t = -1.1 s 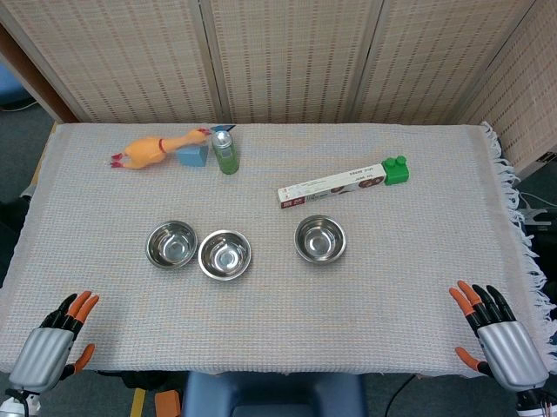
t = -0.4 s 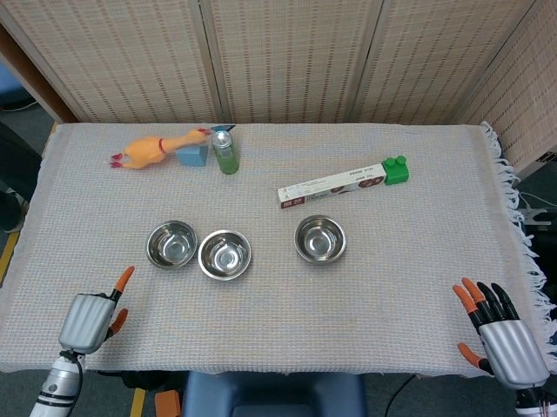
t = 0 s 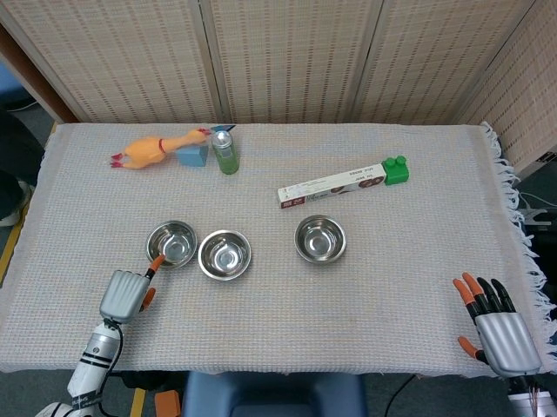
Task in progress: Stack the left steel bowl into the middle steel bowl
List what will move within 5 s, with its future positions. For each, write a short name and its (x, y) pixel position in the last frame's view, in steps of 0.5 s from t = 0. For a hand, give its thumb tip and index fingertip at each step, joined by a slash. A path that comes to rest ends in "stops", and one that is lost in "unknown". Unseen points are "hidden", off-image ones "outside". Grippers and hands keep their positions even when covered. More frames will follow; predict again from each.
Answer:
steel bowl: (171, 244) (171, 244) (178, 238) (208, 239) (227, 250) (226, 256) stops
steel bowl: (319, 239) (319, 239) (319, 239) (319, 239) (319, 239) (319, 239) (319, 239) (319, 239) (310, 237) (287, 241) (244, 250)
left robot hand: (153, 288)/(163, 255) (161, 273)/(164, 254) (167, 261)/(166, 245) (196, 261)/(195, 249) (213, 272)/(216, 254) (210, 283)/(219, 251) (178, 295)/(187, 257) (122, 299)/(122, 258) (101, 298)/(98, 256) (100, 299)/(97, 255) (95, 298)/(91, 254)
right robot hand: (460, 338)/(454, 280) (461, 333)/(457, 276) (460, 333)/(456, 275) (461, 335)/(456, 277) (454, 334)/(449, 277) (441, 330)/(434, 274) (398, 304)/(386, 256) (346, 275)/(337, 247) (319, 264)/(313, 246) (296, 269)/(291, 250) (256, 278)/(250, 258)

